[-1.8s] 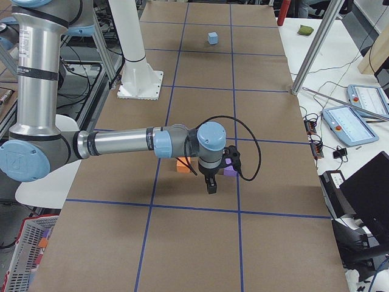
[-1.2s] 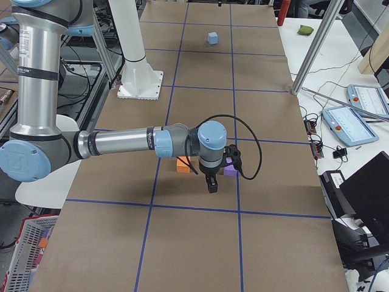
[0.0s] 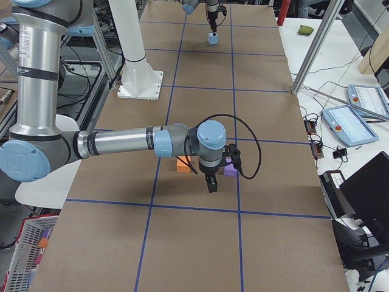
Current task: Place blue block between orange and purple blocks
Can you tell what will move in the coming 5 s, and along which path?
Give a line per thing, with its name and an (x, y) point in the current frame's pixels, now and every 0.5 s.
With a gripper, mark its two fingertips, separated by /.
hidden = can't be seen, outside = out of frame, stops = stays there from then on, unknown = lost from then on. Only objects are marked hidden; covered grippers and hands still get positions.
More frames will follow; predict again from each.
light blue block: (213, 38) (213, 38) (213, 38) (213, 40) (214, 45) (215, 51) (215, 63) (215, 80) (214, 82) stops
robot's left gripper: (212, 34)/(214, 40) (211, 37)/(213, 44) (211, 40)/(213, 46) (211, 41)/(212, 45) (213, 36)/(213, 40) (214, 46)/(214, 51) (216, 67)/(215, 72) (215, 81)/(214, 86) (213, 85)/(211, 90) (213, 83)/(211, 91) (220, 71)/(219, 79)
robot's right gripper: (206, 168)/(211, 188) (205, 168)/(210, 189) (205, 169)/(210, 189) (205, 168)/(210, 188) (206, 168)/(210, 188) (207, 166)/(211, 186) (209, 163)/(211, 184) (209, 160)/(211, 181) (210, 159)/(212, 180) (211, 158)/(213, 178) (220, 141)/(223, 161)

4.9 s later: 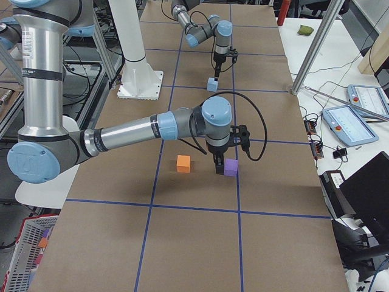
light blue block: (213, 85) (213, 85) (213, 85) (213, 85) (213, 85) (213, 85) (213, 85) (213, 85) (215, 90) (218, 98) (221, 106)
robot's left gripper: (218, 75)/(216, 83) (226, 55)/(225, 63) (234, 34)/(232, 41) (237, 14)/(234, 21) (236, 9)/(233, 15) (236, 7)/(233, 13) stops
robot's right gripper: (217, 148)/(220, 169) (228, 93)/(231, 111) (221, 50)/(222, 64) (212, 52)/(212, 64) (212, 64)/(211, 74) (213, 73)/(213, 82) (212, 78)/(212, 87) (212, 81)/(212, 89) (212, 79)/(211, 85) (213, 68)/(213, 75) (220, 91)/(221, 98)

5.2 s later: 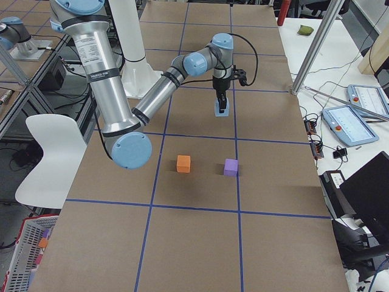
light blue block: (222, 108) (218, 134) (215, 158) (214, 161) (212, 162) (211, 163) (210, 165) (210, 165) hidden hidden hidden
robot's left gripper: (235, 5)/(231, 11) (229, 5)/(226, 11) (227, 7)/(224, 13) (227, 7)/(223, 13) (227, 8)/(224, 14) (227, 7)/(224, 14) (227, 7)/(224, 14) (228, 7)/(224, 13) (228, 5)/(224, 11) outside/(220, 3) outside/(215, 3)
robot's right gripper: (219, 104)/(221, 112) (215, 134)/(217, 143) (212, 154)/(215, 164) (213, 156)/(214, 166) (210, 157)/(211, 167) (209, 161)/(209, 170) (209, 159)/(209, 172) (211, 149)/(212, 164) (217, 157)/(222, 175) (214, 181)/(219, 202) (211, 188)/(215, 210)

